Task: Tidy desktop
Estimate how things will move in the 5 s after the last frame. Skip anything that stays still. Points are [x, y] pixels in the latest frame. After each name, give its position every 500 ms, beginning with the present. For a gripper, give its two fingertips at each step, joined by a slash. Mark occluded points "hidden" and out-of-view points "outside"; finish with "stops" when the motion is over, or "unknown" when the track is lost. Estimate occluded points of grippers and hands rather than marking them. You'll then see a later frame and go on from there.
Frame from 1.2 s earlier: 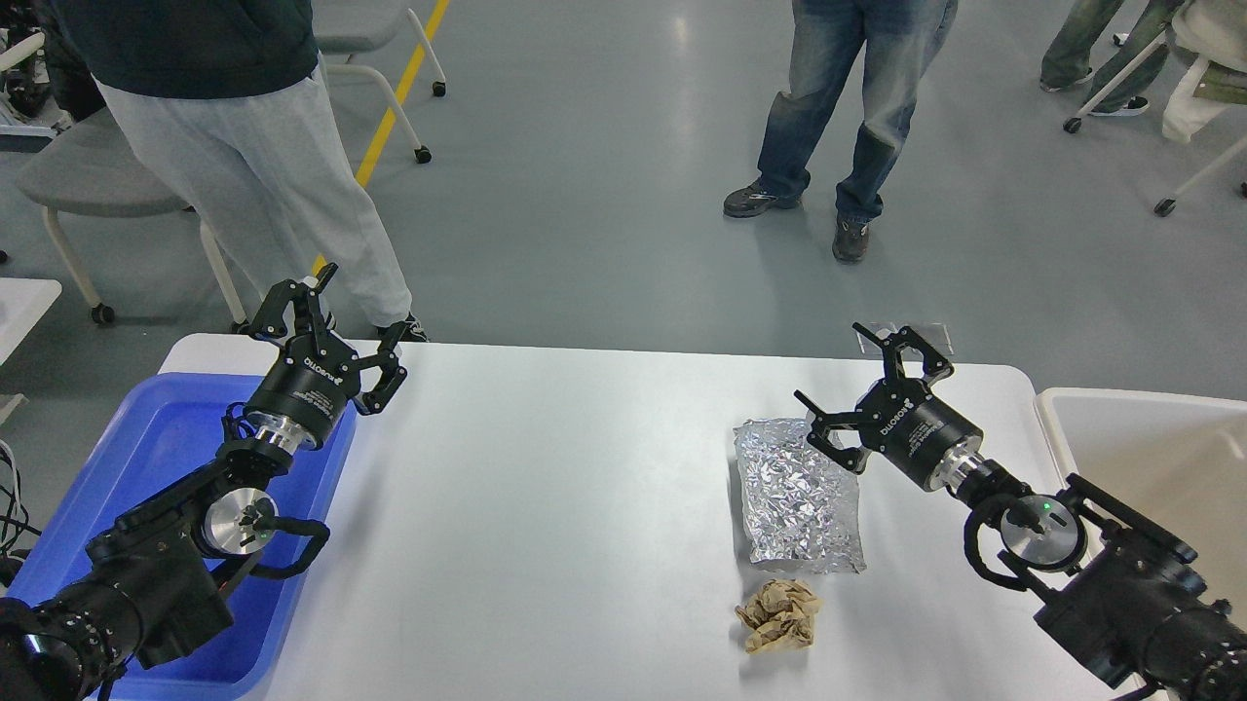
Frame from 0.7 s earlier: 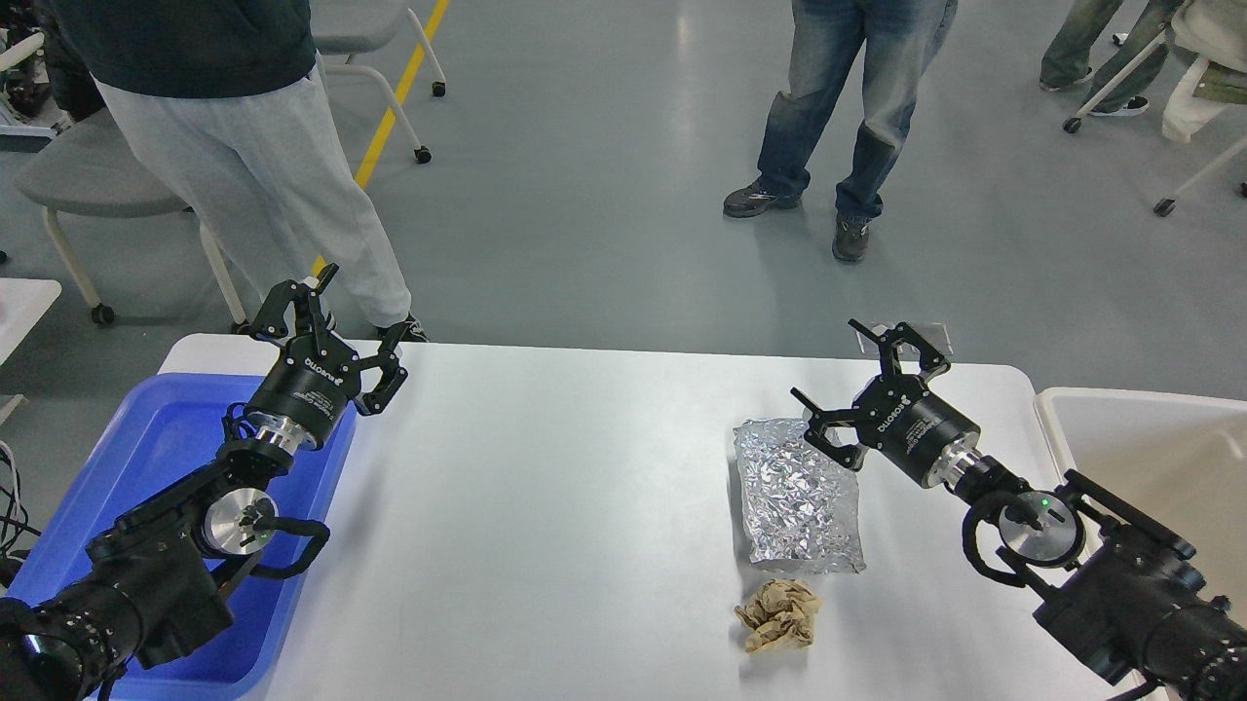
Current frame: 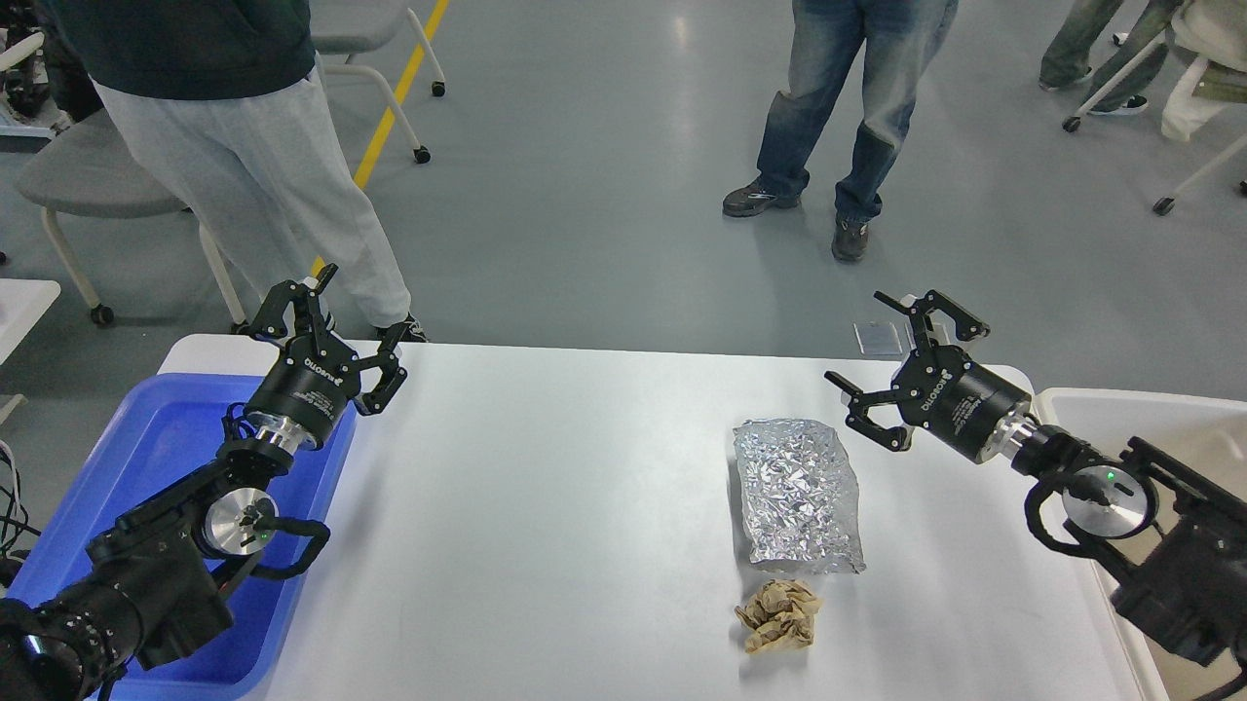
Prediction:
crumpled silver foil tray: [797, 495] [797, 495] [797, 495] [797, 495] [797, 495] [797, 495] [802, 496] [815, 495] [829, 449] [895, 366] [1025, 354]
robot's right gripper: [884, 292]/[836, 362] [824, 243]/[816, 327] [816, 354]/[871, 394] [811, 428]/[875, 450] [822, 466]/[888, 480] [813, 476]/[874, 488] [826, 484]/[857, 491] [840, 489]/[840, 489] [848, 448]/[848, 448] [922, 343]/[922, 343] [1039, 261]/[1039, 261]

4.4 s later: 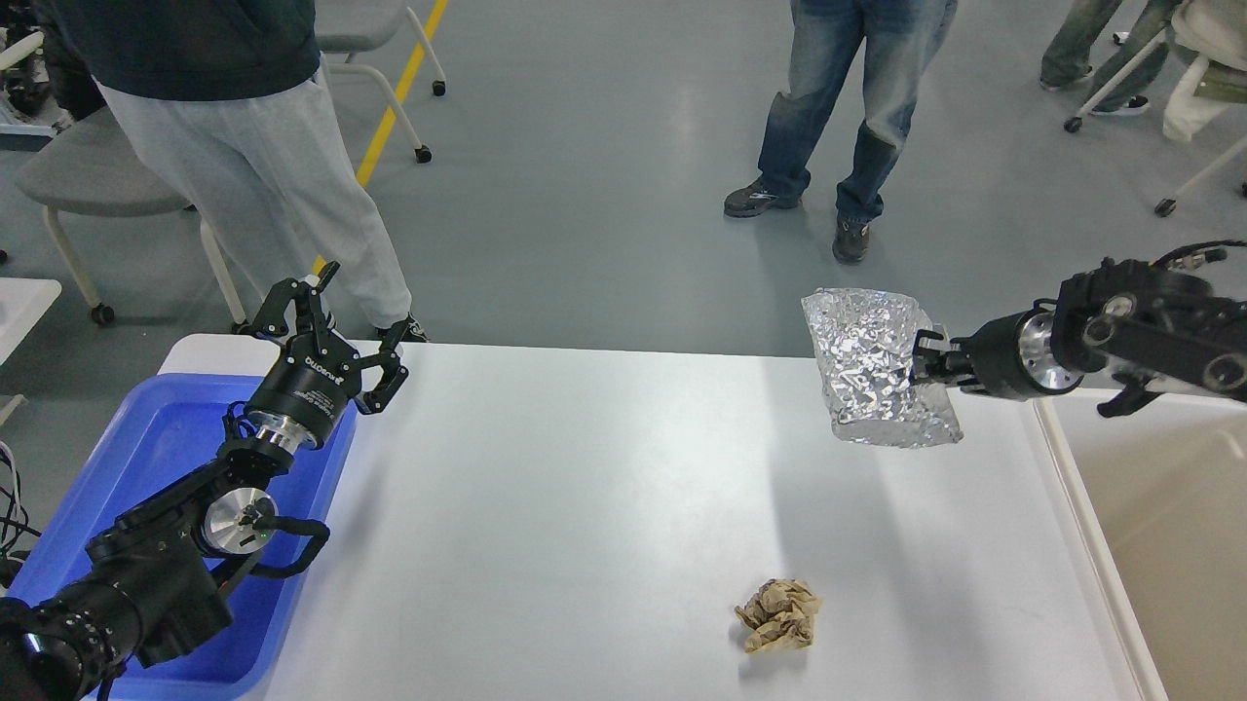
crumpled silver foil tray: [879, 368] [1009, 356] [1139, 344] [1231, 396] [1231, 471] [1211, 519] [1153, 578] hidden hidden hidden hidden
robot's right gripper: [909, 355]/[909, 355] [1022, 266]/[1022, 266] [1208, 286]/[1208, 286] outside outside outside outside outside [1150, 191]/[1091, 262] [936, 178]/[875, 238] [812, 252]/[752, 306]

